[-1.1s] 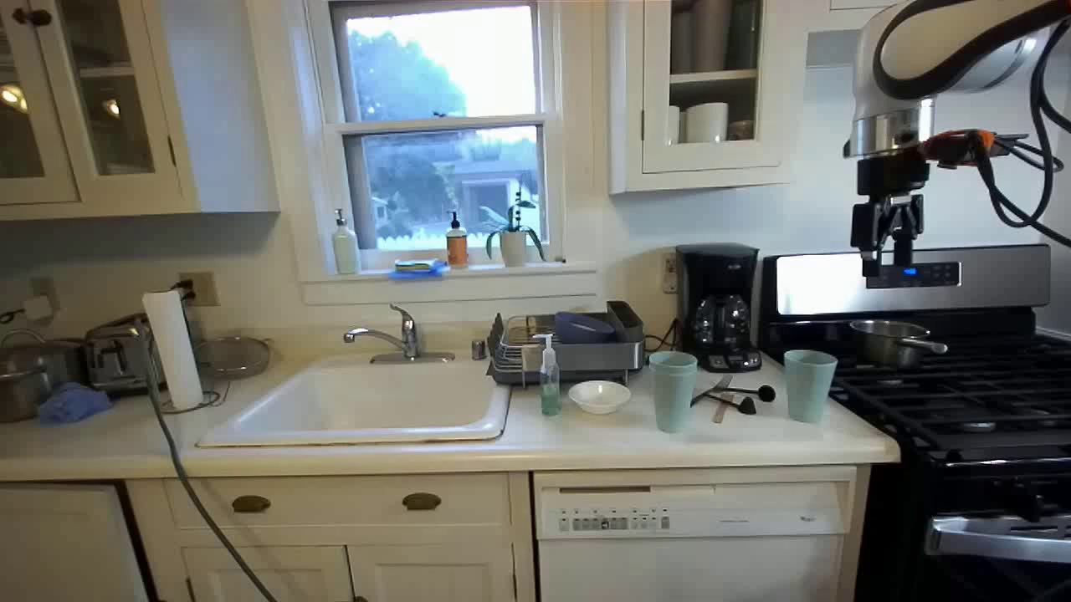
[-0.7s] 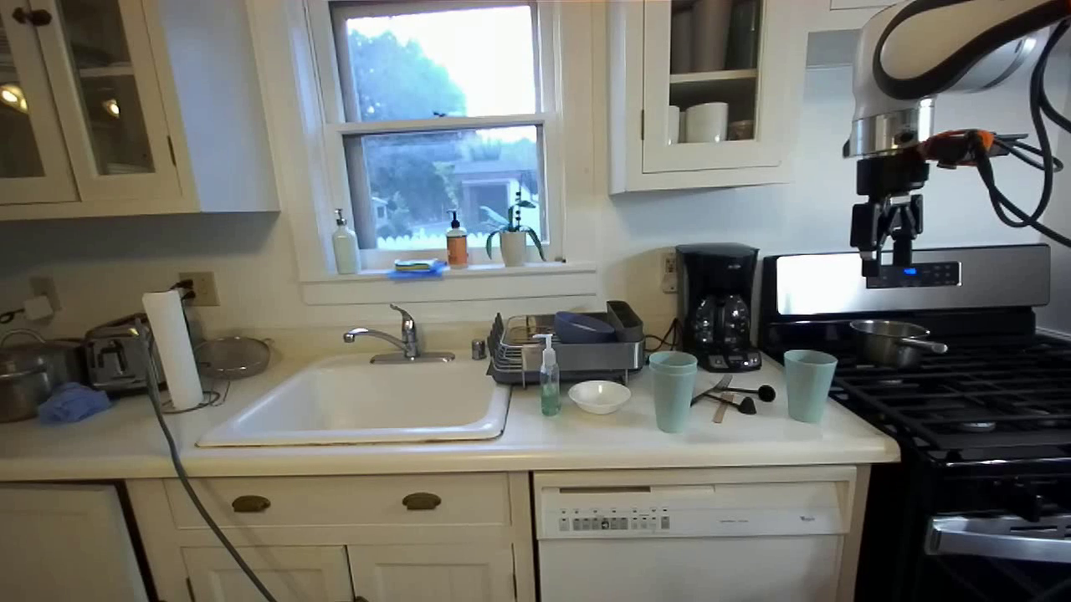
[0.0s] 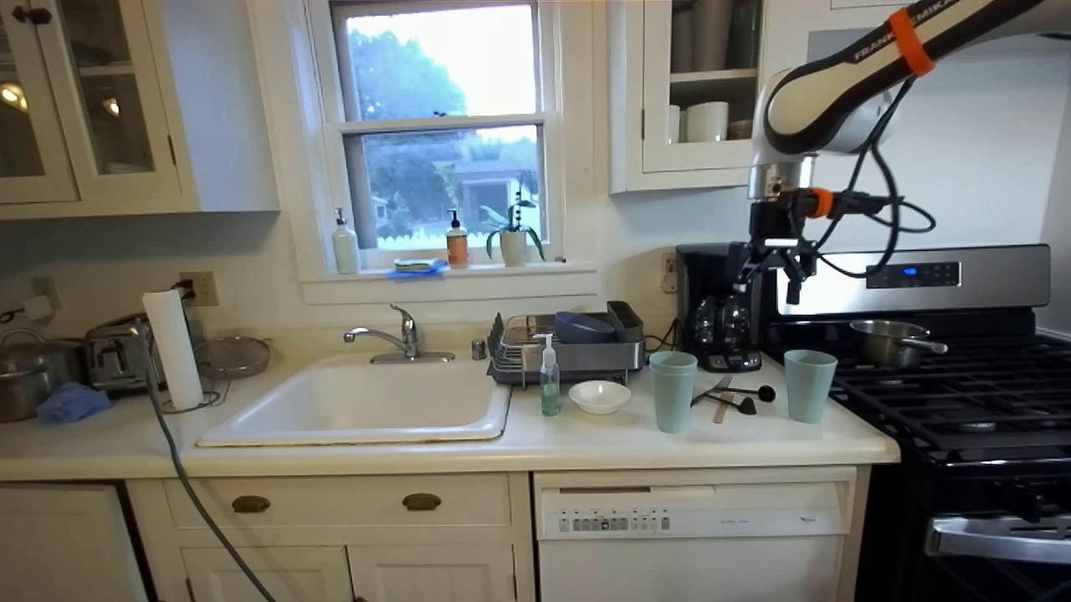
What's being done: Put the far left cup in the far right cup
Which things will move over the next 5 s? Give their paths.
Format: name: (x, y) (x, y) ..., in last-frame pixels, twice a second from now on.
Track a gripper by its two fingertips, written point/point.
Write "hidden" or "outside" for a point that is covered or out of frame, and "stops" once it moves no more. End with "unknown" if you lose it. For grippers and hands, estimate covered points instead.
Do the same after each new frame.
mint green cup: (673, 391) (673, 391) (673, 391) (675, 388) (689, 369) (702, 351) (748, 304) (807, 297) (833, 318) (826, 319) (821, 335)
gripper: (793, 303)/(747, 306) (747, 325)/(701, 322) (733, 349)/(686, 344) (718, 371)/(685, 366) (698, 377)/(690, 375) (710, 352)/(707, 352) (773, 287)/(769, 287) (838, 279)/(834, 278) (860, 300)/(856, 299) (853, 304)/(849, 303) (842, 316)/(838, 315)

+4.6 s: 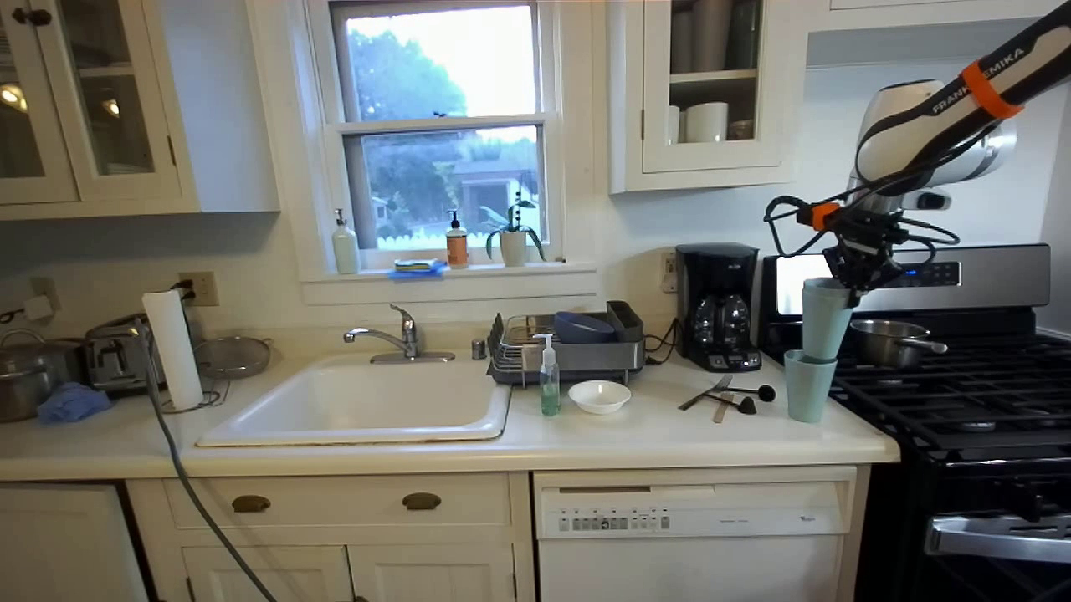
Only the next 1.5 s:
mint green cup: (825, 319) (820, 339) (815, 359) (812, 375)
gripper: (851, 305)/(848, 304) (840, 319)/(835, 317) (833, 304)/(804, 293) (813, 267)/(759, 259)

